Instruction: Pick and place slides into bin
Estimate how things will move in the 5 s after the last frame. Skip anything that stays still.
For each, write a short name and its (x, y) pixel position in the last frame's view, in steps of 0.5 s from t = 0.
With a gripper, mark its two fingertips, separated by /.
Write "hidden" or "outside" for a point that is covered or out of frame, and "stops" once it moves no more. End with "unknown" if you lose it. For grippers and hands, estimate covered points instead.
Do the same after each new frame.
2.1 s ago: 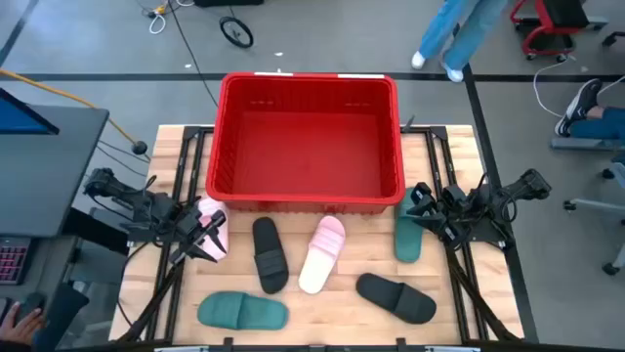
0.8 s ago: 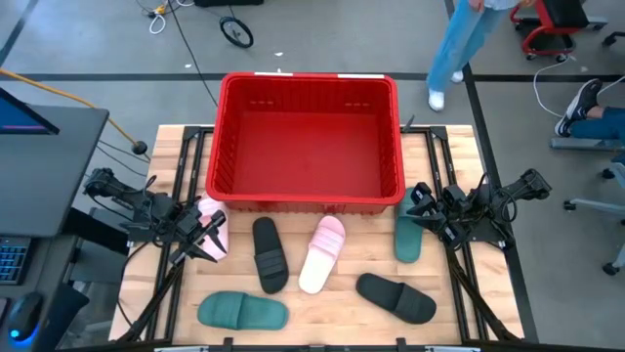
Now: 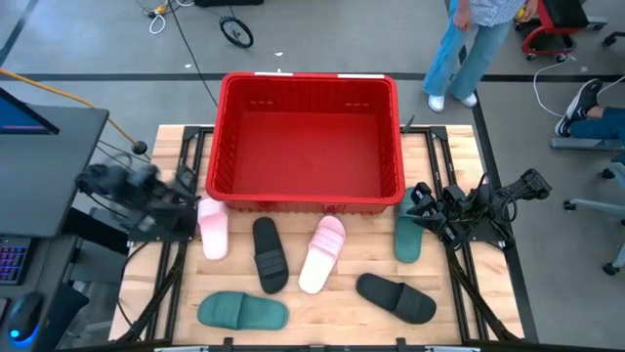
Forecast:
green slide sandal: (410, 225) (410, 225) (410, 225) (410, 225) (410, 225) (410, 225) (410, 224) (410, 223) (401, 234) (362, 218) (306, 131)
robot's left gripper: (191, 198)/(182, 208) (222, 181)/(218, 199) (270, 197)/(266, 216) (276, 201)/(273, 216) (277, 204)/(274, 218) (277, 213)/(274, 225) (276, 213)/(274, 225) (276, 214)/(274, 224) (276, 215)/(275, 223) (277, 211)/(276, 218) (260, 147)/(261, 150)
robot's right gripper: (413, 221)/(407, 214) (413, 221)/(408, 213) (449, 249)/(438, 245) (425, 305)/(424, 297) (423, 300)/(423, 290) (403, 269)/(405, 255) (404, 264)/(407, 246) (409, 257)/(411, 246) (411, 277)/(412, 275) (418, 229)/(417, 226) (315, 167)/(315, 165)

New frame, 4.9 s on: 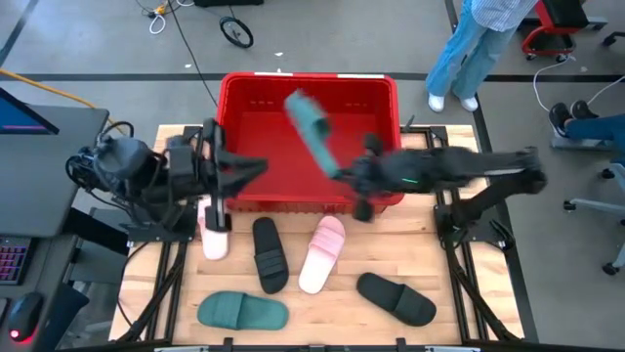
green slide sandal: (312, 133) (280, 125) (267, 131) (255, 137) (251, 143) stops
robot's left gripper: (266, 161)/(266, 166) (253, 130)/(254, 131) (265, 146)/(265, 147) (264, 154)/(264, 154) (264, 154)/(264, 155) (263, 145)/(263, 145) (247, 117)/(247, 118) (249, 130)/(249, 130) (248, 134)/(248, 134) (264, 135)/(264, 135) (254, 128)/(254, 129)
robot's right gripper: (332, 173)/(332, 171) (279, 151)/(280, 150) (257, 153)/(258, 152) (255, 153)/(260, 144) (261, 149)/(267, 137) (316, 174)/(317, 171) (353, 193)/(353, 192) (337, 205)/(337, 205) (339, 194)/(339, 193) stops

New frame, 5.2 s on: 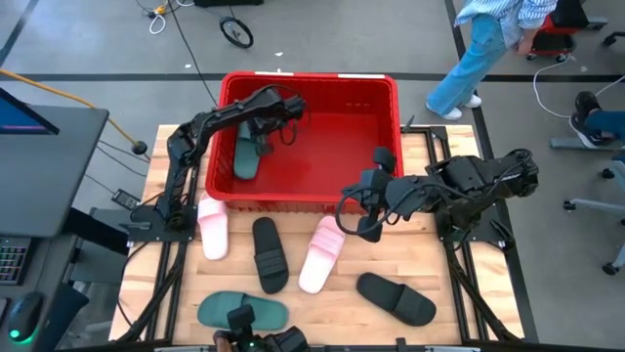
robot's left gripper: (250, 130)/(251, 134) (250, 128)/(254, 139) (247, 132)/(251, 143) (251, 123)/(252, 126) (247, 123)/(249, 129) (248, 131)/(249, 147) (275, 101)/(287, 116) (268, 149)/(280, 161) (267, 272)/(275, 283) (223, 308)/(235, 315) (220, 313)/(232, 318)
robot's right gripper: (343, 193)/(343, 192) (346, 194)/(346, 194) (346, 194)/(346, 194) (346, 194)/(346, 194) (346, 194)/(346, 194) (348, 195)/(348, 194) (355, 196)/(355, 196) (343, 248)/(343, 247) (324, 275)/(322, 268) (317, 310)/(311, 302) (299, 323)/(293, 316)

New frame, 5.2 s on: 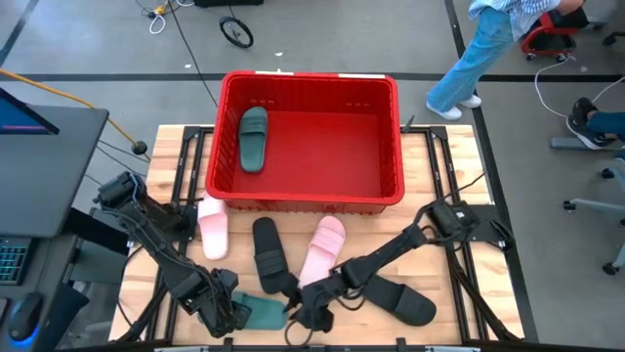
robot's left gripper: (221, 312)/(233, 318) (224, 315)/(235, 320) (224, 314)/(235, 320) (225, 313)/(235, 318) (225, 313)/(235, 318) (231, 313)/(238, 317) (245, 299)/(248, 301) (234, 304)/(240, 309) (234, 302)/(244, 310) (239, 305)/(248, 312) (243, 300)/(253, 306)
robot's right gripper: (289, 319)/(283, 313) (291, 321)/(282, 314) (289, 319)/(278, 312) (284, 320)/(276, 315) (283, 313)/(283, 313) (301, 312)/(300, 312) (314, 318)/(314, 317) (300, 317)/(295, 305) (297, 310)/(292, 297) (295, 306)/(290, 293) (318, 340)/(309, 331)

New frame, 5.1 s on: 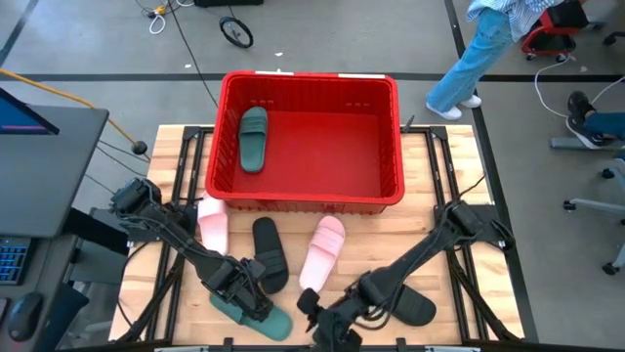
green slide sandal: (249, 313) (249, 313) (249, 313) (244, 308) (244, 300) (263, 287) (285, 253) (295, 189) (291, 158) (288, 145) (277, 154)
robot's left gripper: (245, 299)/(254, 306) (247, 299)/(256, 306) (249, 300)/(259, 306) (252, 296)/(262, 303) (253, 297)/(262, 303) (279, 297)/(286, 306) (291, 222)/(292, 237) (300, 186)/(303, 200) (300, 182)/(304, 195) (302, 167)/(306, 180) (297, 161)/(302, 174)
robot's right gripper: (315, 341)/(306, 332) (293, 342)/(283, 329) (292, 341)/(281, 329) (283, 323)/(275, 312) (282, 320)/(278, 316) (282, 323)/(282, 322) (318, 258)/(318, 257) (304, 173)/(304, 173) (305, 132)/(305, 131) (288, 152)/(288, 152) (274, 137)/(274, 137)

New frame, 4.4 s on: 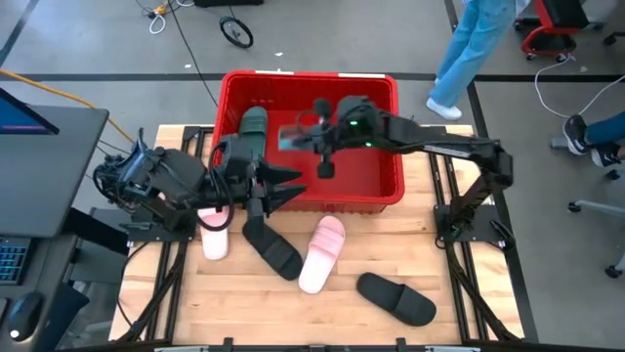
green slide sandal: (291, 143) (276, 154) (277, 152) (278, 149) (282, 147) (286, 145) (287, 144) (288, 144) (288, 145) (283, 141) (279, 139)
robot's left gripper: (302, 173)/(306, 186) (298, 160)/(303, 173) (297, 161)/(302, 174) (296, 165)/(301, 178) (295, 163)/(301, 175) (295, 163)/(301, 175) (284, 148)/(293, 158) (283, 116)/(284, 117) (314, 139)/(315, 139) (299, 145)/(300, 145) (295, 137)/(295, 138)
robot's right gripper: (294, 143)/(294, 143) (274, 144)/(274, 144) (278, 124)/(278, 124) (274, 147)/(274, 147) (277, 137)/(277, 137) (283, 147)/(282, 143) (286, 142)/(287, 130) (338, 146)/(338, 146) (359, 151)/(359, 150) (369, 153)/(369, 152) (369, 153)/(369, 152)

